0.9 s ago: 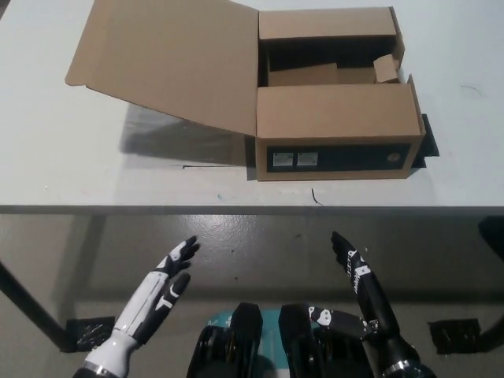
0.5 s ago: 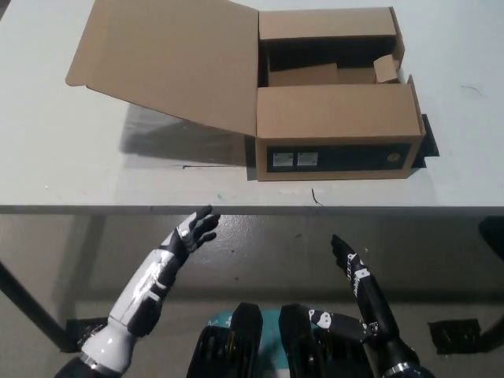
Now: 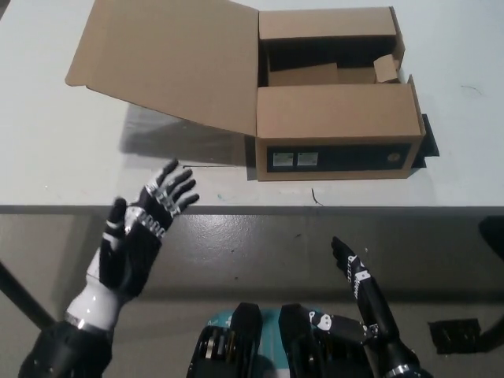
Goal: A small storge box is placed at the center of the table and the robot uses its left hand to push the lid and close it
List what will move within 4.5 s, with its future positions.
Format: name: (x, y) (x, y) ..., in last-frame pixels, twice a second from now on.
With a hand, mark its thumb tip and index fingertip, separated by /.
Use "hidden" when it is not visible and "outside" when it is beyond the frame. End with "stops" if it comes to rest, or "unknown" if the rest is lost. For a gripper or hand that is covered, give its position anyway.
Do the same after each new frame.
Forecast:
brown cardboard box lid: (173, 57) (173, 57) (173, 57) (175, 50) (255, 39) (334, 57) (344, 65) (342, 66) (347, 65) (350, 66)
left robot hand: (121, 200)/(176, 161) (80, 160)/(147, 136) (61, 120)/(134, 109) (85, 68)/(153, 70) (155, 11)/(218, 12) (261, 31)/(296, 46) (304, 98)/(322, 87) (310, 202)/(327, 146) (261, 284)/(277, 212) (207, 274)/(209, 228)
right robot hand: (291, 313)/(335, 239) (291, 314)/(335, 239) (291, 313)/(334, 237) (290, 309)/(333, 232) (289, 306)/(332, 229) (289, 306)/(333, 229) stops

